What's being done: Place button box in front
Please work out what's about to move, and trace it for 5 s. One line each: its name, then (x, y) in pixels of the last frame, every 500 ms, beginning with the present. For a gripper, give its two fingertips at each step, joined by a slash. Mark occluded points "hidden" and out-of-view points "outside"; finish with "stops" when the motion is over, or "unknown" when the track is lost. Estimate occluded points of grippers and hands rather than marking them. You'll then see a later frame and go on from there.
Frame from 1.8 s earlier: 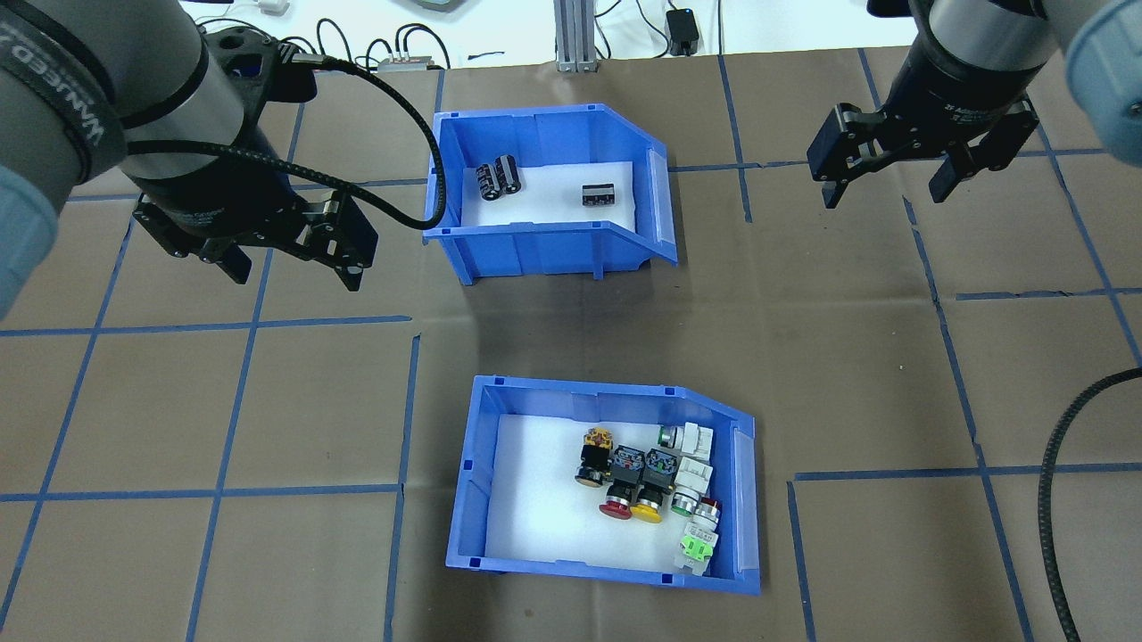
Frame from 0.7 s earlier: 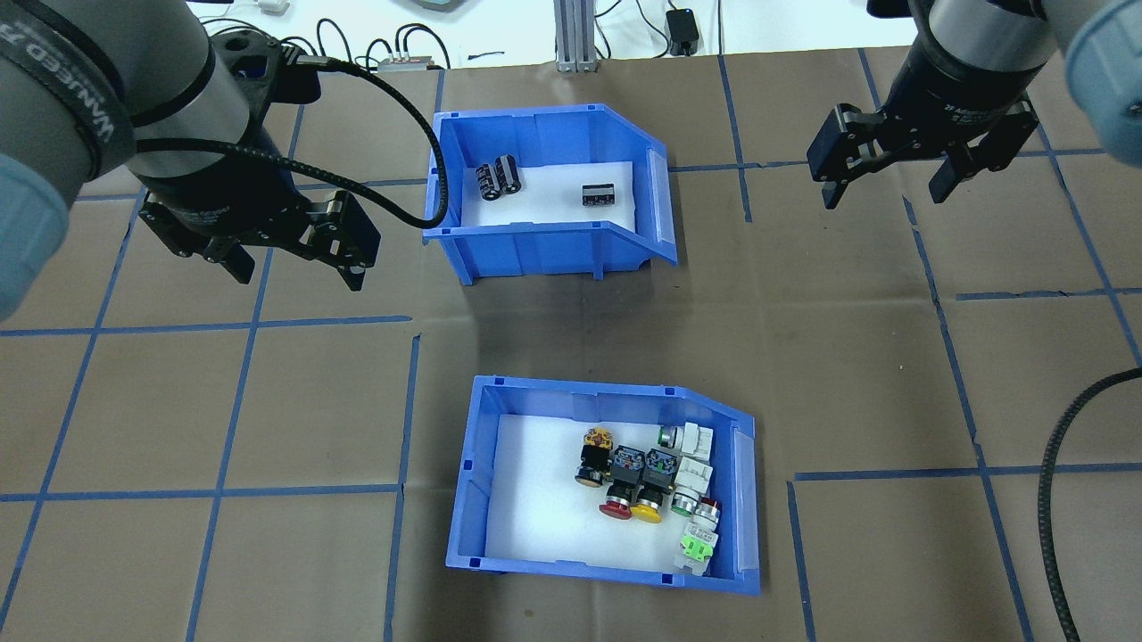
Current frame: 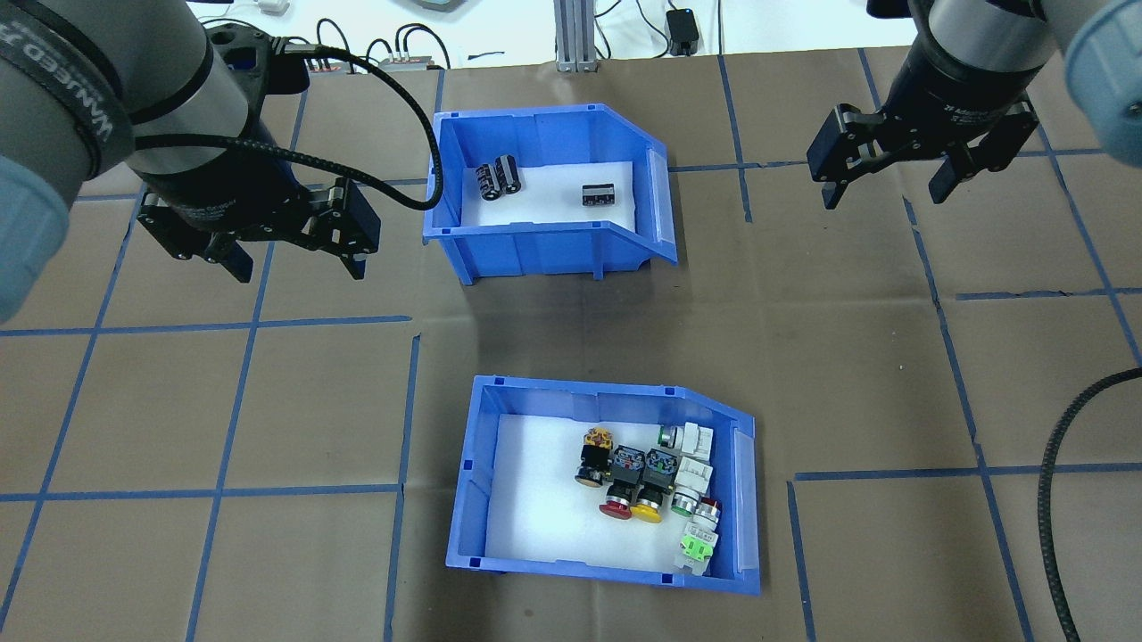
robot's left gripper: (253, 272)/(357, 270) (260, 291)/(364, 272) (293, 374)/(384, 316) (373, 489)/(431, 396) (438, 569)/(467, 465) (493, 611)/(505, 508) (524, 640)/(534, 540) (550, 624)/(554, 528) (561, 629)/(565, 535) (564, 633)/(569, 541) (569, 629)/(574, 548)
robot's right gripper: (830, 202)/(931, 197) (830, 202)/(931, 197) (830, 202)/(930, 196) (828, 187)/(925, 175) (745, 125)/(828, 97) (627, 156)/(684, 110) (553, 223)/(580, 166) (523, 250)/(534, 191) (521, 274)/(528, 218) (514, 268)/(520, 225) (518, 248)/(519, 246)

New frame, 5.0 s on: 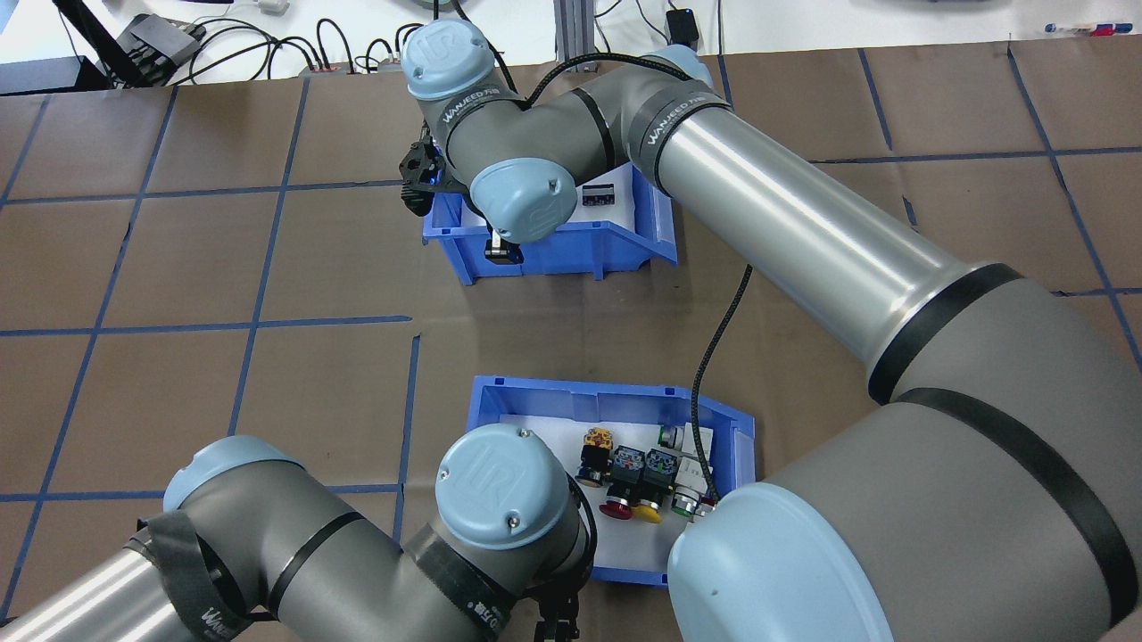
blue bin with push buttons: (605, 483) (605, 481) (605, 468) (587, 438) (499, 377) (465, 286) (541, 200) (590, 176) (604, 163) (593, 171) (591, 173)
blue bin with black capacitors: (550, 193) (566, 190) (634, 153) (728, 126) (861, 141) (941, 195) (963, 255) (969, 265) (966, 278) (965, 284) (948, 308)
robot's left gripper: (570, 629)/(574, 548) (574, 607)/(576, 563) (583, 571)/(583, 571) (578, 529)/(578, 529) (463, 468)/(463, 468) (419, 360)/(419, 360) (516, 259)/(516, 259) (574, 232)/(575, 230) (588, 225)/(587, 198) (582, 222)/(584, 172) (506, 208)/(529, 145)
robot's right gripper: (518, 248)/(519, 246) (527, 235)/(527, 235) (585, 190)/(585, 190) (698, 155)/(698, 155) (846, 178)/(846, 178) (954, 241)/(954, 241) (986, 318)/(986, 318) (992, 330)/(992, 330) (986, 345)/(986, 345) (985, 352)/(985, 352) (972, 372)/(972, 371)

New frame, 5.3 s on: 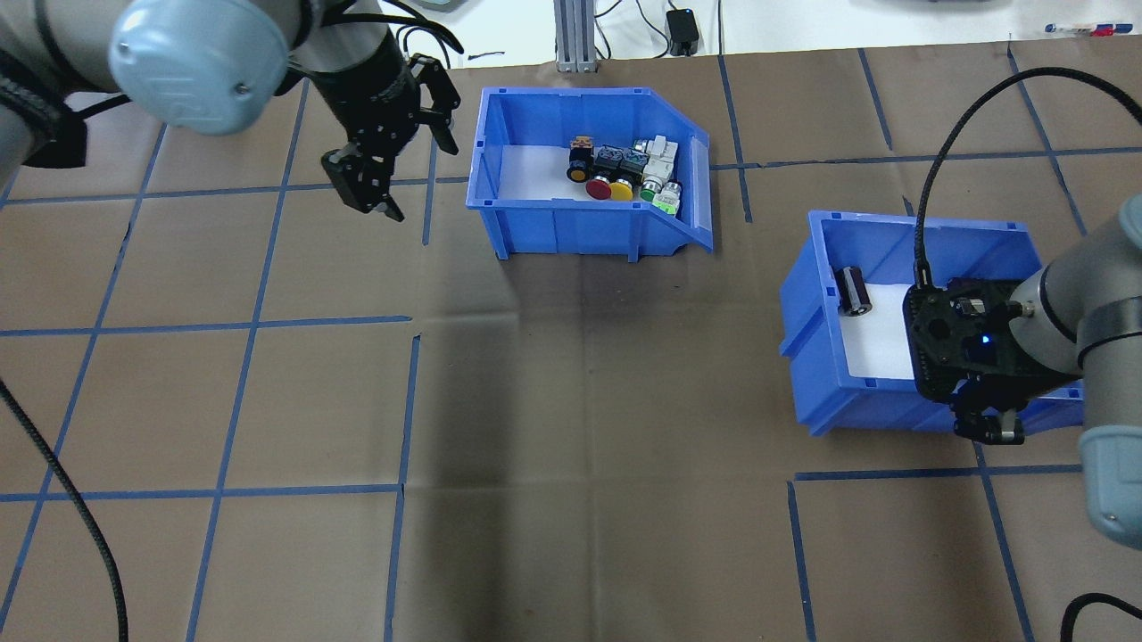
blue bin with black capacitors: (935, 325) (859, 353) (800, 374) (733, 386) (687, 383) (663, 385) (651, 393) stops
robot's left gripper: (397, 215)/(447, 155) (218, 239)/(324, 209) (209, 291)/(315, 293) (216, 288)/(315, 302) (201, 284)/(301, 299) (192, 285)/(293, 299) (191, 284)/(293, 298) (191, 286)/(293, 299) (198, 299)/(300, 309) (217, 309)/(318, 312) (208, 291)/(307, 297)
robot's right gripper: (939, 399)/(939, 398) (858, 428)/(858, 427) (782, 448)/(782, 447) (705, 463)/(705, 463) (652, 451)/(652, 451) (628, 459)/(628, 458) (619, 494)/(618, 443) (612, 513)/(611, 431) (622, 486)/(626, 401) (702, 411)/(727, 328) (803, 299)/(861, 231)

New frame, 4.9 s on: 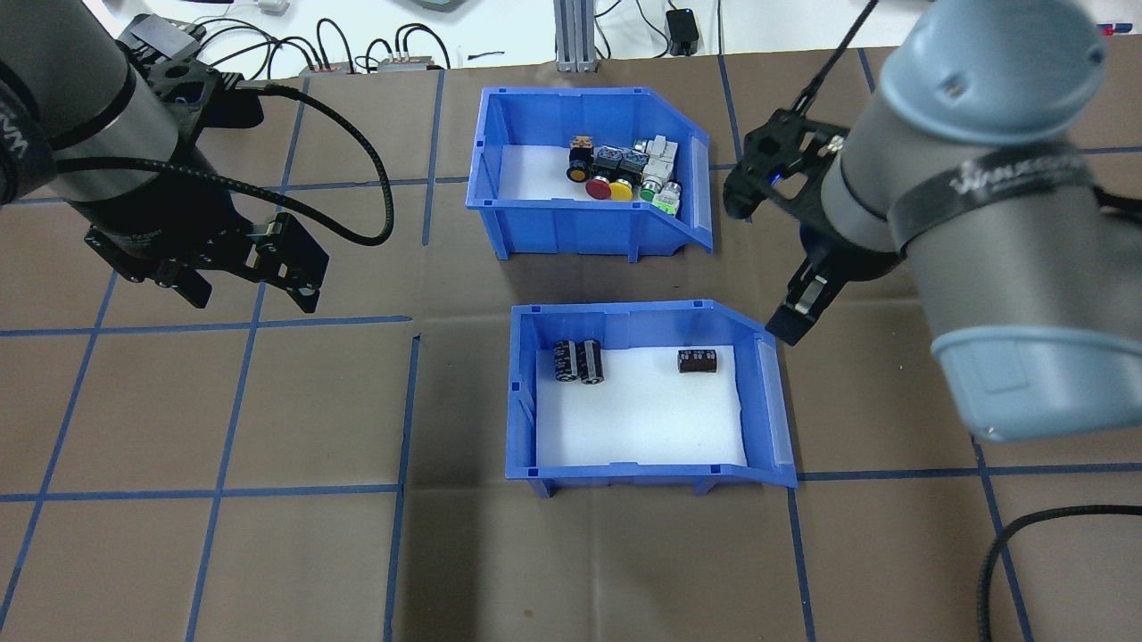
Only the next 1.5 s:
robot's left gripper: (210, 298)/(311, 303) (212, 273)/(310, 279) (219, 263)/(316, 269) (217, 264)/(315, 269)
robot's right gripper: (782, 325)/(833, 251) (826, 232)/(907, 191) (819, 188)/(914, 182) (812, 189)/(909, 188)

